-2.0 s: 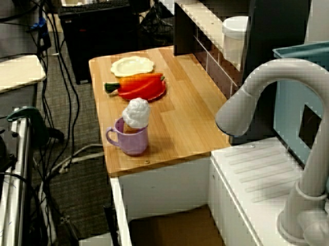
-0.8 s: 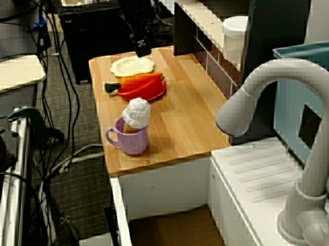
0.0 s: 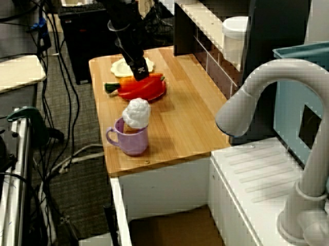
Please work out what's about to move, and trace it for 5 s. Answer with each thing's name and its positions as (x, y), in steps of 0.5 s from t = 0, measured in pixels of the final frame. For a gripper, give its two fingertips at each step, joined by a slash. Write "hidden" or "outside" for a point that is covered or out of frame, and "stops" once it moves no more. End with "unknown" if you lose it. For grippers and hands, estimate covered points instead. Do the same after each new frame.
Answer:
red chili pepper: (143, 90) (143, 90) (143, 90) (144, 90) (144, 90) (146, 90) (147, 80) (146, 68) (138, 51) (121, 32) (113, 32)
orange toy carrot: (133, 83) (133, 83) (133, 83) (133, 83) (133, 83) (135, 77) stops
black robot gripper: (142, 80)/(137, 67) (153, 84)/(146, 70) (152, 87)/(145, 73) (152, 91)/(145, 77) (156, 97)/(148, 82) (156, 102)/(149, 88) (154, 92)/(150, 79) (153, 78)/(150, 66) (144, 61)/(142, 49) (127, 42)/(125, 30) (118, 42)/(117, 30)

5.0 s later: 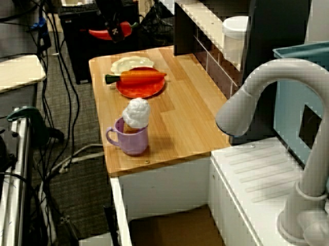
red chili pepper: (113, 32) (121, 41) (128, 52) (129, 61) stops
black robot gripper: (118, 42)/(117, 30) (126, 51)/(125, 39) (133, 62)/(132, 51) (134, 68)/(133, 57) (135, 65)/(135, 53) (134, 65)/(133, 54) (132, 67)/(132, 55) (132, 69)/(133, 56) (139, 63)/(140, 51) (138, 66)/(139, 54) (131, 72)/(132, 59)

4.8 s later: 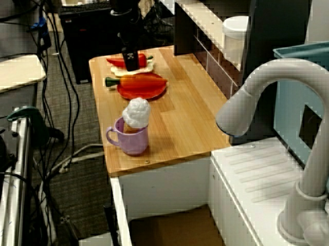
orange toy carrot: (135, 82) (135, 82) (135, 82) (135, 82) (135, 82) (137, 81) (142, 84) (144, 96) (142, 106) (140, 109) (140, 107)
red plate: (141, 86) (141, 86) (141, 86) (141, 86) (141, 86) (143, 86) (149, 89) (153, 98) (153, 105) (151, 108) (151, 109)
black robot gripper: (132, 71)/(134, 57) (130, 74)/(131, 60) (133, 75)/(134, 61) (135, 78)/(136, 65) (136, 85)/(137, 70) (139, 90)/(139, 75) (145, 96)/(145, 81) (150, 107)/(151, 93) (151, 118)/(152, 103) (149, 122)/(150, 106) (148, 119)/(149, 104)

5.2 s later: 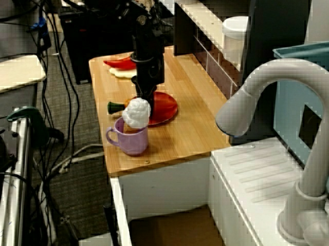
red chili pepper: (126, 63) (126, 63) (126, 63) (126, 63) (126, 61) (127, 61) (129, 60) (131, 60) (132, 60) stops
orange toy carrot: (139, 105) (135, 82) (127, 52) (123, 59) (122, 66) (122, 62) (122, 63) (122, 68) (122, 69) (123, 66) (124, 64)
black robot gripper: (147, 116)/(148, 102) (141, 92)/(142, 79) (132, 60)/(133, 49) (126, 69)/(127, 56) (123, 75)/(125, 63) (124, 71)/(126, 59) (123, 73)/(125, 60) (121, 80)/(124, 66) (120, 81)/(124, 67) (123, 76)/(126, 62) (126, 68)/(128, 55)

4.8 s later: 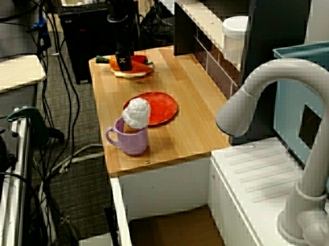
black robot gripper: (125, 71)/(127, 57) (127, 64)/(130, 53) (128, 59)/(132, 51) (127, 58)/(133, 53) (126, 59)/(133, 53) (130, 57)/(139, 50) (132, 56)/(141, 50) (133, 55)/(143, 49) (133, 56)/(143, 50) (132, 57)/(142, 50) (132, 60)/(142, 52)

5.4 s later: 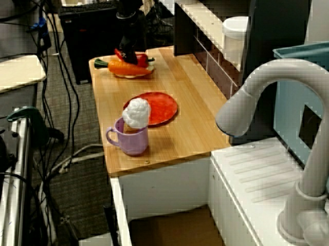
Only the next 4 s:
red chili pepper: (133, 59) (133, 58) (134, 56) (134, 59) (135, 57) (137, 56) (139, 54) (136, 61) (140, 71)
orange toy carrot: (122, 68) (125, 67) (132, 66) (132, 90) (133, 93) stops
black robot gripper: (132, 64)/(141, 53) (132, 63)/(141, 53) (133, 61)/(141, 53) (133, 67)/(140, 57) (134, 64)/(141, 55) (135, 62)/(142, 53) (135, 60)/(143, 52) (130, 67)/(141, 58) (134, 78)/(145, 67)

